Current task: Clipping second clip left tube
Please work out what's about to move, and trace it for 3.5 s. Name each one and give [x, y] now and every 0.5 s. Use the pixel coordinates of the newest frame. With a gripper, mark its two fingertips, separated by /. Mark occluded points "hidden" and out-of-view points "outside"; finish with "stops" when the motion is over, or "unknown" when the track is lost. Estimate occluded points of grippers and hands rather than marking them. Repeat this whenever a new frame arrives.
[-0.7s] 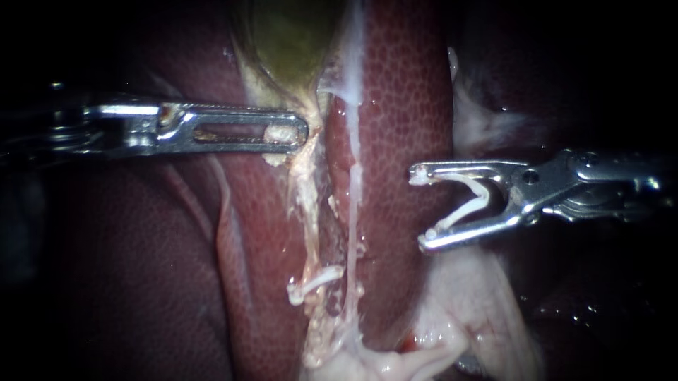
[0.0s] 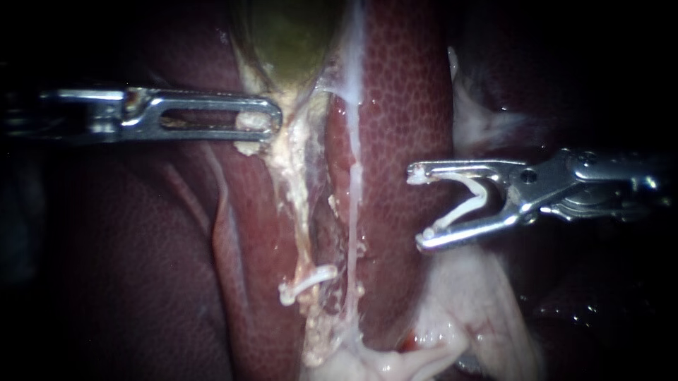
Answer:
white surgical clip: [456, 201] [429, 211] [403, 220] [357, 233] [321, 247] [302, 268] [286, 281] [276, 286]
white surgical clip: [307, 283] [299, 282] [290, 281] [287, 280] [286, 280] [281, 284] [275, 285] [273, 289]
yellowish tissue tube: [300, 221] [291, 220] [281, 219] [278, 219] [276, 219] [274, 221] stops
left gripper: [282, 115]/[279, 125] [265, 110]/[262, 120] [249, 105]/[246, 114] stops
right gripper: [408, 171]/[417, 243] [384, 181]/[393, 251] [360, 190]/[368, 259] [318, 204]/[322, 269] [286, 219]/[286, 285] [268, 242]/[270, 307] [249, 255]/[255, 319] [239, 276]/[243, 310]

